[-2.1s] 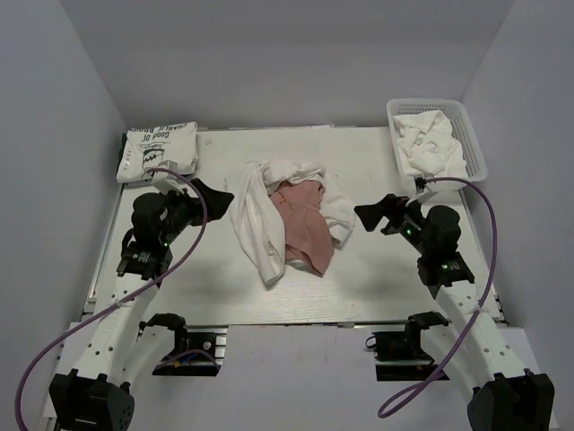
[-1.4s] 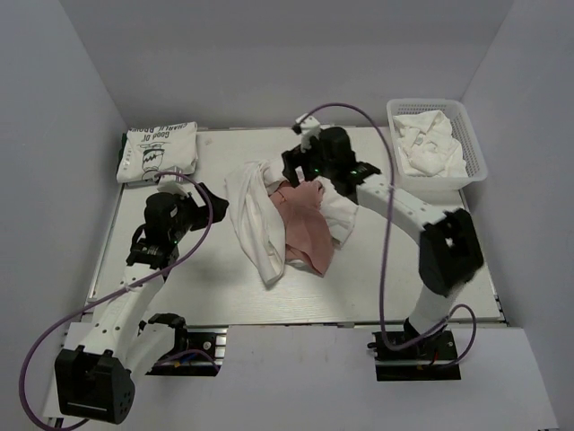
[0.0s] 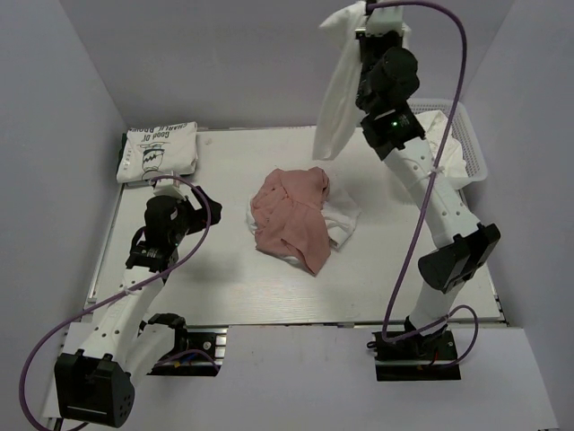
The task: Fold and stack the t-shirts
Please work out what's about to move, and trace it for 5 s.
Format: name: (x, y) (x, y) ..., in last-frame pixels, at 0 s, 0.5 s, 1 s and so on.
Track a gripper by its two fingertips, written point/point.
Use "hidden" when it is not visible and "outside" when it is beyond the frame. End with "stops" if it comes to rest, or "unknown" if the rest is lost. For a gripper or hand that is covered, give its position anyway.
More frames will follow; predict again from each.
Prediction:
plain white t-shirt: (350, 76) (398, 107) (428, 142) stops
pink t-shirt: (293, 217) (293, 217) (293, 217) (293, 217) (293, 217) (307, 192) (365, 145) (460, 121) (439, 146) stops
robot's left gripper: (194, 213)/(219, 205) (194, 215)/(219, 206) (195, 217)/(220, 208) (198, 220)/(223, 212) (198, 220)/(223, 212) (199, 220)/(224, 212) (203, 221)/(227, 213) (207, 229)/(231, 221) (221, 220)/(244, 213) (251, 212)/(265, 208) (260, 214)/(260, 214)
robot's right gripper: (390, 20)/(392, 20) (484, 40)/(486, 40) (438, 117)/(450, 116) (372, 121)/(402, 117) (313, 184)/(329, 180) (319, 145)/(319, 145) (399, 54)/(399, 54) (477, 50)/(477, 50) (414, 131)/(441, 135) (330, 157)/(359, 152) (290, 213)/(309, 199)

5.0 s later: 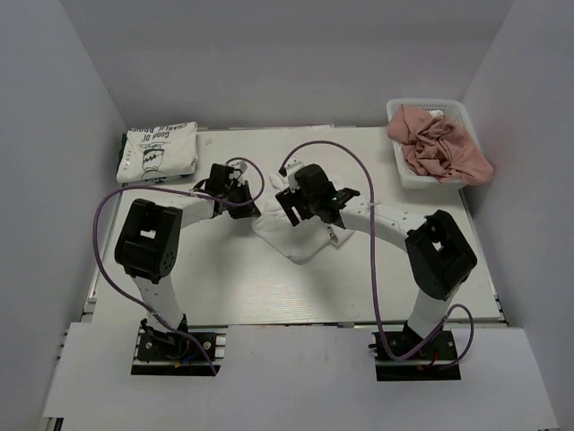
white SpongeBob print t-shirt: (305, 215) (303, 211) (298, 187) (290, 205) (274, 225) (280, 238) (282, 236) (285, 225) (291, 209) (291, 207) (291, 205)
robot's left gripper: (260, 213)/(260, 213) (251, 200)/(251, 200) (193, 150)/(193, 150) (124, 140)/(124, 140) (187, 134)/(201, 127) (197, 180)/(225, 170) (198, 215)/(225, 205) (199, 213)/(226, 203) (201, 220)/(227, 209) (187, 247)/(212, 230) (185, 249)/(209, 232)
robot's right gripper: (290, 213)/(309, 199) (339, 191)/(339, 191) (414, 148)/(414, 148) (481, 105)/(481, 105) (375, 85)/(375, 85) (343, 153)/(369, 150) (337, 225)/(363, 226) (339, 203)/(364, 207) (336, 158)/(360, 156) (289, 250)/(314, 238) (320, 288)/(326, 286)

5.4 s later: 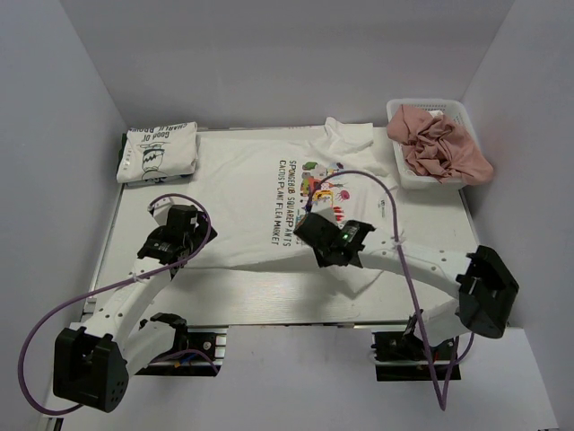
white SpongeBob print t-shirt: (291, 203) (291, 190) (291, 189) (291, 189) (291, 189) (291, 189) (293, 202) (295, 217) (295, 218) (295, 213) (294, 198)
robot's left gripper: (185, 249)/(209, 231) (186, 251)/(210, 233) (186, 248)/(210, 231) (192, 255)/(216, 239) (198, 253)/(206, 247) (202, 249)/(202, 249) (191, 253)/(191, 253) (169, 273)/(187, 247) (194, 243)/(216, 223) (201, 227)/(223, 211) (198, 207)/(219, 193)
robot's right gripper: (328, 254)/(328, 254) (322, 188)/(322, 188) (324, 208)/(349, 196) (306, 221)/(330, 215) (308, 201)/(324, 201) (330, 205)/(330, 205) (358, 247)/(358, 247) (354, 282)/(383, 280) (351, 249)/(380, 249) (361, 224)/(387, 231) (354, 194)/(379, 196)

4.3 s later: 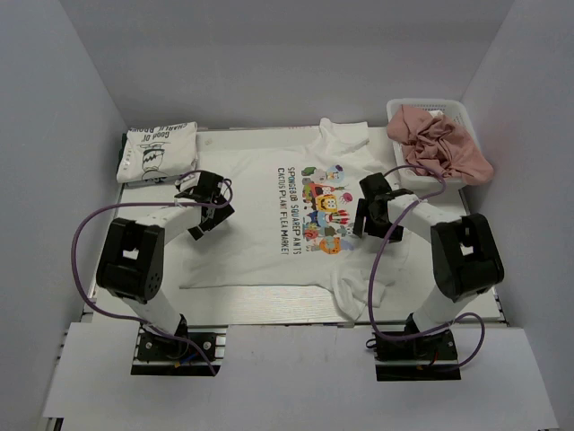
white SpongeBob print t-shirt: (295, 218) (294, 201) (294, 198) (294, 198) (294, 198) (295, 198) (299, 205) stops
robot's left gripper: (202, 232)/(224, 216) (199, 210)/(220, 196) (214, 199)/(238, 186) (307, 259)/(330, 266) (337, 273)/(359, 285) (350, 270)/(350, 270) (344, 281)/(345, 281) (302, 274)/(326, 291) (240, 213)/(268, 213) (217, 193)/(242, 187) (214, 173)/(238, 167)
robot's right gripper: (362, 235)/(389, 240) (357, 197)/(382, 201) (349, 188)/(376, 190) (363, 265)/(389, 273) (372, 267)/(382, 271) (378, 259)/(378, 259) (394, 264)/(395, 265) (385, 264)/(414, 275) (361, 226)/(387, 234) (351, 197)/(376, 201) (346, 184)/(370, 187)

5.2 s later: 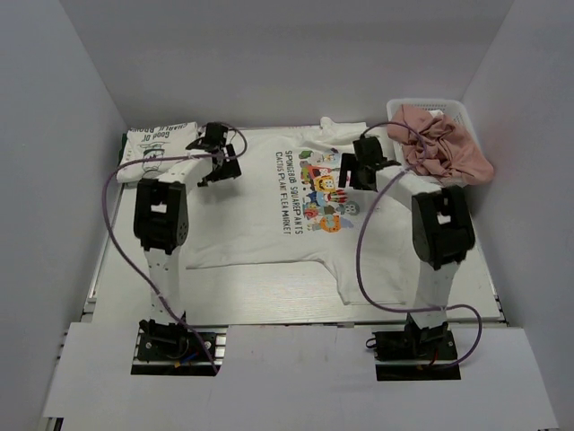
white SpongeBob print t-shirt: (300, 203) (300, 203) (300, 203) (300, 203) (299, 203) (297, 201) (294, 189) (293, 181) stops
robot's left gripper: (208, 184)/(233, 177) (180, 268)/(202, 248) (180, 279)/(194, 264) (189, 265)/(189, 265) (190, 266)/(190, 266) (190, 256)/(190, 256) (189, 224)/(189, 224) (186, 210)/(189, 206) (176, 208)/(194, 187) (184, 219)/(205, 200) (186, 215)/(206, 197)
robot's right gripper: (344, 183)/(369, 186) (352, 217)/(379, 221) (371, 243)/(399, 252) (366, 279)/(394, 289) (368, 293)/(384, 297) (370, 275)/(370, 275) (364, 214)/(364, 214) (359, 167)/(360, 167) (335, 185)/(359, 190) (322, 191)/(344, 195) (299, 160)/(319, 163)

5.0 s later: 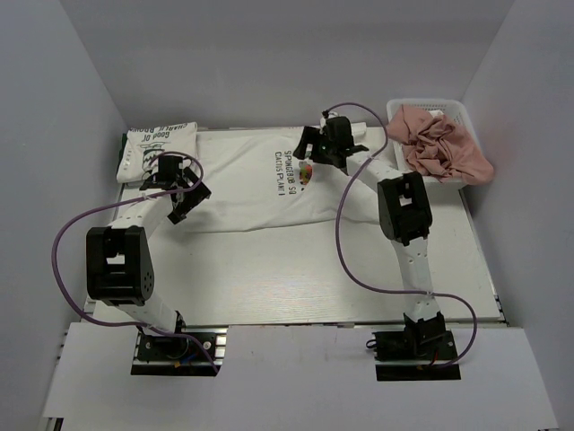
white SpongeBob print t-shirt: (292, 180) (292, 180) (294, 187) (300, 206) (303, 215) (303, 215) (298, 229) stops
robot's left gripper: (185, 215)/(206, 197) (193, 206)/(213, 189) (199, 216)/(219, 200) (186, 270)/(207, 249) (187, 237)/(207, 217) (195, 244)/(214, 224) (190, 286)/(209, 262) (172, 226)/(192, 203) (175, 202)/(196, 186) (180, 209)/(201, 193) (180, 198)/(205, 189)
robot's right gripper: (295, 154)/(315, 157) (328, 176)/(352, 180) (355, 202)/(377, 211) (368, 256)/(391, 271) (369, 242)/(393, 254) (354, 231)/(377, 239) (356, 227)/(380, 234) (348, 184)/(372, 190) (338, 138)/(362, 144) (347, 196)/(372, 204) (340, 146)/(366, 151)

